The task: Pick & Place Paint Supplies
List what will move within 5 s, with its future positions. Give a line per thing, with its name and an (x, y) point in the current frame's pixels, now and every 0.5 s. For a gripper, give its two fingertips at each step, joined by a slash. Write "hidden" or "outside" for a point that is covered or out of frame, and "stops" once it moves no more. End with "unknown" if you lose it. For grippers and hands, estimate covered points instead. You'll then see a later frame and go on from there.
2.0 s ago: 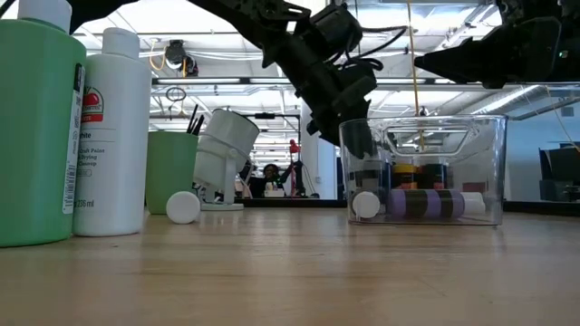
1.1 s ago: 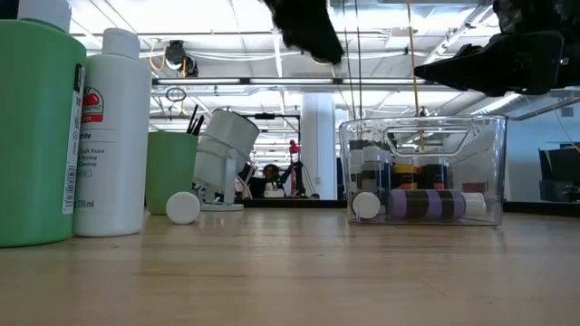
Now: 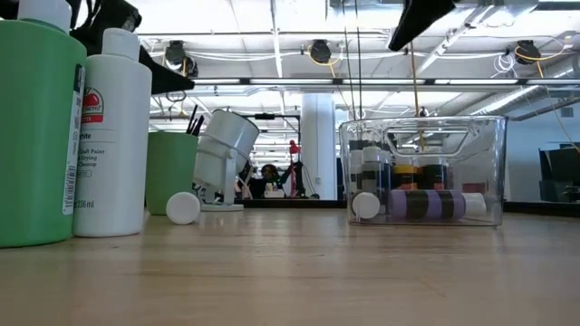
purple paint bottle: (435, 204) (435, 204) (435, 204) (435, 204) (435, 204) (435, 204) (435, 205) (436, 206) (426, 195) (403, 169) (381, 142)
robot's left gripper: (198, 81)/(198, 80) (199, 76)/(199, 76) (199, 75)/(199, 75) (199, 75)/(199, 75) (199, 76)/(199, 75) (199, 76)/(199, 75) (199, 76)/(199, 75) (199, 76)/(199, 75) (199, 75)/(199, 75) (199, 74)/(199, 74) (199, 46)/(198, 44)
robot's right gripper: (390, 40)/(389, 38) (418, 91)/(414, 93) (424, 147)/(410, 146) (433, 173)/(416, 171) (430, 173)/(408, 174) (431, 188)/(410, 186) (439, 191)/(416, 193) (434, 191)/(413, 193) (440, 202)/(429, 203) (408, 171)/(400, 172) (389, 136)/(382, 135)

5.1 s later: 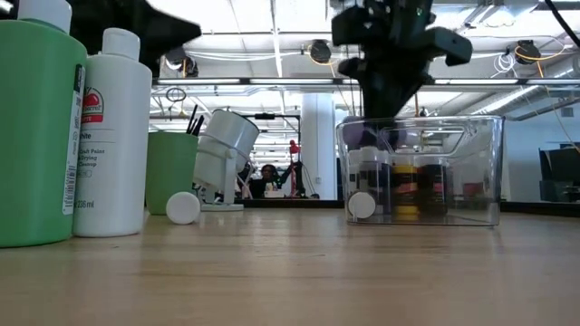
purple paint bottle: (376, 137) (377, 101) (381, 47) (357, 19) (336, 17) (333, 20) (333, 33) (333, 45) (341, 41) (355, 29) (375, 80)
robot's left gripper: (200, 34)/(200, 32) (266, 13)/(265, 10) (336, 21)/outside (334, 36)/outside (341, 52)/outside (354, 41)/outside (367, 37)/outside (367, 18)/(366, 0) (366, 24)/(364, 10) outside (416, 50)/(424, 46)
robot's right gripper: (385, 127)/(377, 127) (382, 101)/(373, 98) (392, 45)/(381, 37) (374, 22)/(366, 6) (354, 26)/(349, 8) (348, 27)/(343, 7) (347, 33)/(341, 14) (351, 44)/(345, 26) (371, 16)/outside outside (459, 57)/(459, 58)

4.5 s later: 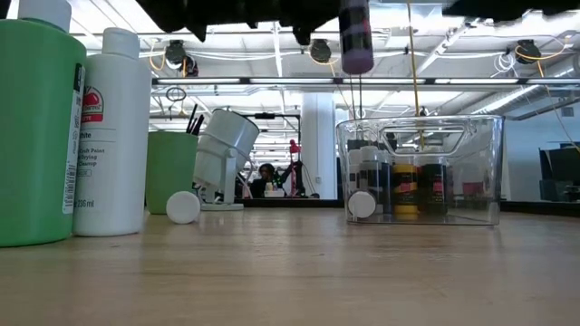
purple paint bottle: (355, 29) (375, 80) (394, 131) (405, 163) (404, 168) (403, 174) (411, 182) stops
robot's left gripper: outside (416, 50)/(424, 46) (413, 99)/(423, 99) (414, 112)/(424, 113) (407, 104)/(418, 105) (406, 117)/(418, 117) (404, 124)/(418, 123) (406, 121)/(421, 122) (394, 78)/(407, 83) (247, 34)/(248, 34) (235, 43)/(235, 42)
robot's right gripper: outside (459, 57)/(459, 58) (464, 82)/(464, 82) (464, 80)/(464, 80) (464, 80)/(464, 80) (460, 83)/(459, 83) (460, 83)/(459, 83) (460, 83)/(460, 83) (466, 80)/(466, 80) (471, 85)/(470, 85) (423, 74)/(423, 74)

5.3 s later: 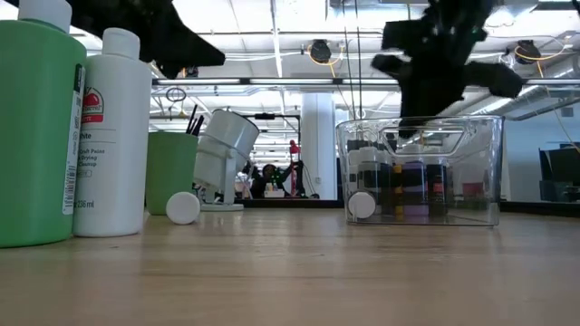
purple paint bottle: (414, 184) (414, 184) (414, 184) (402, 184) (390, 185) (385, 185) (390, 185) stops
clear plastic bin: (420, 170) (420, 170) (420, 170) (406, 170) (391, 170) (386, 170) (397, 171) (407, 171) (410, 172) (409, 172) (404, 172)
small white-capped paint bottle: (362, 205) (362, 205) (362, 205) (348, 205) (334, 205) (330, 205) (342, 205) (353, 205) (357, 205) (356, 205) (351, 205)
robot's left gripper: (232, 51)/(232, 50) (224, 65)/(223, 64) (222, 69)/(222, 68) (220, 75)/(219, 74) (220, 75)/(220, 73) (221, 73)/(220, 72) (220, 75)/(219, 74) (220, 75)/(219, 74) (220, 75)/(219, 74) (214, 92)/(213, 91) (214, 93)/(213, 93)
robot's right gripper: (398, 113)/(398, 113) (374, 156)/(355, 147) (374, 187)/(353, 179) (383, 200)/(360, 193) (393, 225)/(374, 219) (375, 215)/(375, 215) (378, 206)/(371, 202) (383, 196)/(358, 185) (381, 193)/(363, 186) (373, 190)/(351, 180) (367, 195)/(349, 187)

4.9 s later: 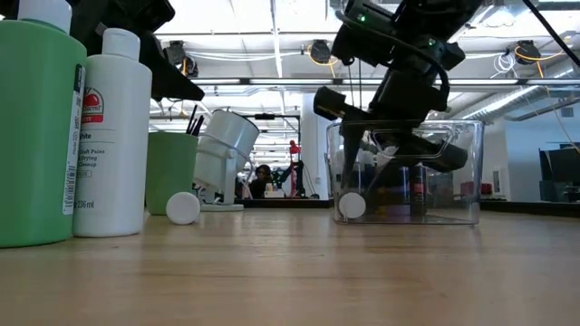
robot's left gripper: (214, 93)/(213, 93) (214, 93)/(213, 93) (214, 93)/(213, 92) (214, 93)/(213, 92) (221, 74)/(220, 73) outside outside (183, 51)/(183, 51) (196, 91)/(195, 91) (231, 98)/(229, 99) (217, 131)/(189, 135)
robot's right gripper: (364, 190)/(346, 181) (382, 193)/(373, 191) (351, 170)/(351, 170) (328, 124)/(328, 124) outside outside (453, 13)/(453, 13) (459, 26)/(459, 26) (457, 31)/(457, 31) (457, 36)/(457, 36) (457, 43)/(457, 43)

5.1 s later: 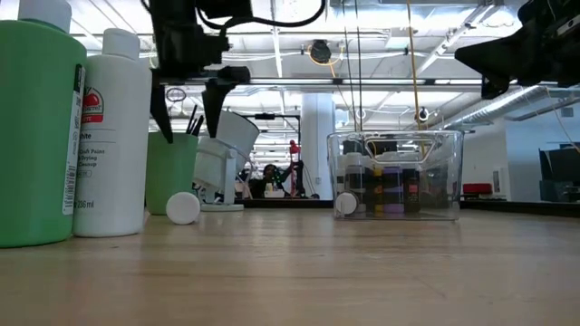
dark paint bottle with white cap: (183, 207) (183, 207) (183, 207) (184, 207) (198, 189) (234, 95) (261, 26) (280, 20) (298, 38) (305, 41) (306, 45)
robot's left gripper: (219, 132)/(185, 139) (207, 170)/(160, 181) (226, 185)/(180, 200) (224, 220)/(179, 232) (218, 208)/(200, 213) (244, 123)/(230, 133) (254, 2)/(251, 20) (265, 8)/(266, 22) (296, 33)/(295, 48) (306, 37)/(306, 51) (305, 39)/(306, 53)
robot's right gripper: (457, 43)/(457, 43) (457, 49)/(457, 49) (457, 49)/(457, 49) (456, 53)/(456, 53) (456, 54)/(456, 54) (455, 41)/(451, 45) outside/(420, 12) (332, 4)/(338, 5) (323, 31)/(329, 16) (321, 37)/(328, 21) (321, 30)/(324, 23)

